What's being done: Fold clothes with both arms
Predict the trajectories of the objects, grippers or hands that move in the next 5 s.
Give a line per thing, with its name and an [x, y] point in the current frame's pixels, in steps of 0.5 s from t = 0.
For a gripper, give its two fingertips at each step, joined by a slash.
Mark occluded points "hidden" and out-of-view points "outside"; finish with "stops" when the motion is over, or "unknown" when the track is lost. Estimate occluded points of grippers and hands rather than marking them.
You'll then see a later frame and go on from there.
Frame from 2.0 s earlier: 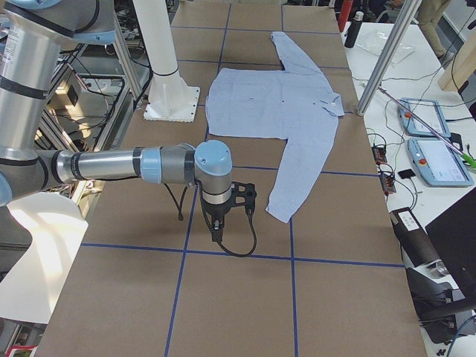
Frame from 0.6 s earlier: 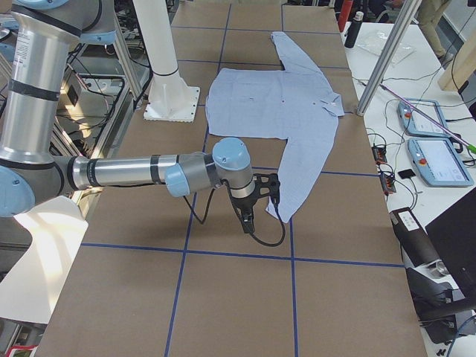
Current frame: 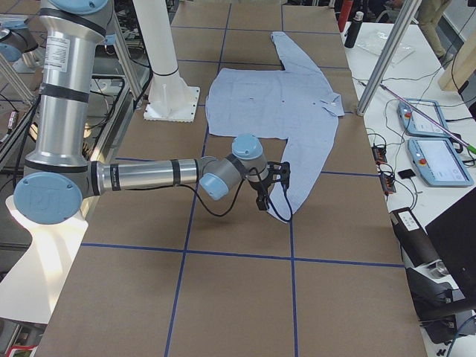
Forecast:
light blue long-sleeved shirt: [281, 115] [281, 115] [281, 115] [281, 115] [281, 115] [281, 112] [281, 110] [280, 106] [279, 101] stops
robot's right gripper: [268, 186]/[267, 207] [278, 189]/[276, 207] [277, 197]/[275, 210] [274, 201]/[272, 213] [273, 203]/[271, 212] [273, 202]/[273, 202] [287, 167]/[287, 167] [296, 118]/[296, 119] [303, 91]/[303, 92] [301, 75]/[301, 75] [295, 64]/[295, 66]

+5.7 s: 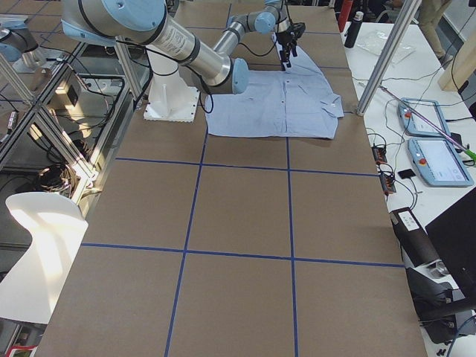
robot's left gripper: outside outside [287, 1]/[278, 7] [282, 11]/[275, 18] [278, 24]/[273, 30] [275, 31]/[271, 37] [275, 34]/[272, 38] [274, 37]/[274, 37] [276, 38]/[276, 39] [286, 37]/[286, 37] [290, 54]/[290, 54]
robot's right gripper: [295, 58]/[290, 67] [306, 77]/[302, 89] [304, 107]/[305, 122] [291, 148]/[296, 168] [283, 166]/[288, 188] stops

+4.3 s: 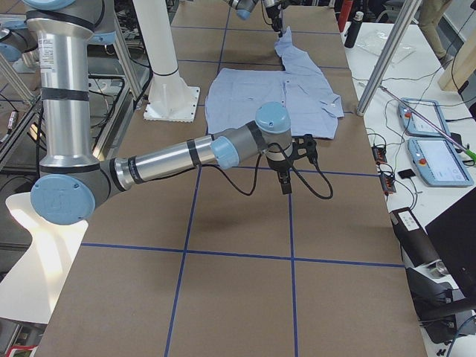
robot's left gripper: [281, 38]/[281, 38] [290, 43]/[290, 43] [287, 67]/[287, 67] [288, 89]/[288, 89] [283, 97]/[283, 101] [277, 88]/[274, 96] [266, 73]/[260, 78] [257, 60]/[252, 66] [246, 58]/[242, 64] [231, 64]/[228, 70] [227, 67]/[225, 73]
robot's right gripper: [282, 168]/[287, 191] [282, 168]/[287, 191] [282, 169]/[286, 192] [282, 169]/[286, 192] [284, 170]/[288, 193] [284, 165]/[287, 188] [271, 141]/[269, 163] [252, 121]/[247, 139] [234, 119]/[227, 135] [227, 118]/[220, 134] [226, 118]/[220, 134]

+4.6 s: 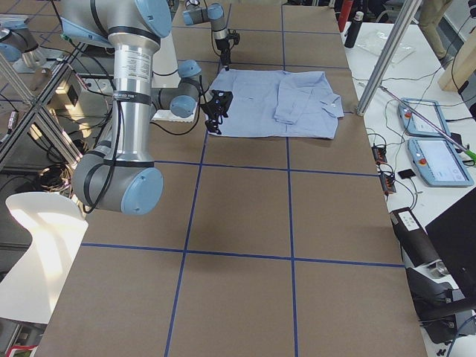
robot's right gripper: [226, 118]/[220, 134] [226, 118]/[220, 134] [226, 118]/[220, 134] [226, 118]/[220, 134] [226, 119]/[220, 134] [222, 119]/[216, 134] [217, 118]/[211, 132] [217, 122]/[213, 131] [216, 127]/[212, 135] [213, 129]/[209, 135] [212, 131]/[209, 136]

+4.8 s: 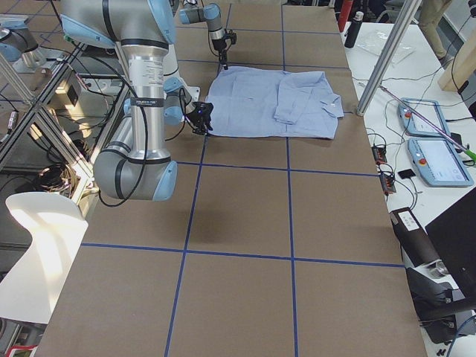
light blue long-sleeved shirt: [273, 104] [272, 103] [272, 102] [267, 100] [257, 96] [261, 99] [269, 103] [274, 105] stops
robot's left gripper: [227, 70]/[226, 70] [226, 70]/[226, 70] [226, 69]/[226, 69] [220, 58]/[220, 58] [208, 35]/[208, 35] [231, 42]/[231, 42] [268, 50]/[268, 50] [284, 67]/[284, 67] [290, 68]/[290, 68] [292, 71]/[292, 71] [294, 65]/[291, 70]
robot's right gripper: [212, 130]/[209, 136] [211, 131]/[210, 134] [212, 132]/[212, 132] [208, 115]/[208, 115] [201, 96]/[200, 97] [226, 93]/[226, 93] [264, 105]/[264, 105] [293, 118]/[293, 118] [304, 124]/[304, 124] [306, 136]/[305, 136] [307, 128]/[305, 133]

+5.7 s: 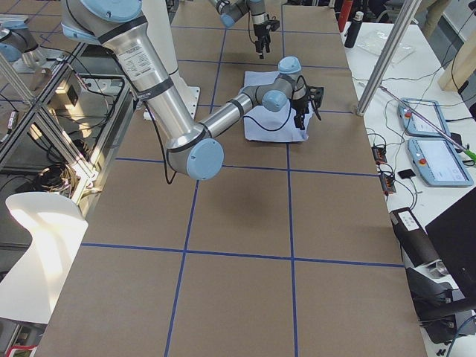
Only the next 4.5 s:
light blue long-sleeved shirt: [276, 106] [276, 106] [276, 106] [276, 106] [276, 106] [277, 105] [278, 101] [285, 99] [293, 99] [294, 98]
robot's left gripper: [268, 54]/[262, 60] [250, 64]/[246, 70] [248, 69]/[246, 73] [249, 72]/[247, 76] [248, 73]/[247, 75] [248, 73]/[248, 73] [265, 65]/[265, 65] [299, 64]/[299, 64] [321, 73]/[321, 73] [320, 66]/[318, 72]
robot's right gripper: [307, 114]/[303, 129] [307, 114]/[303, 129] [307, 115]/[303, 130] [307, 115]/[303, 130] [307, 115]/[303, 130] [307, 115]/[303, 130] [307, 115]/[303, 130] [307, 114]/[303, 130] [306, 111]/[303, 127] [298, 105]/[292, 120]

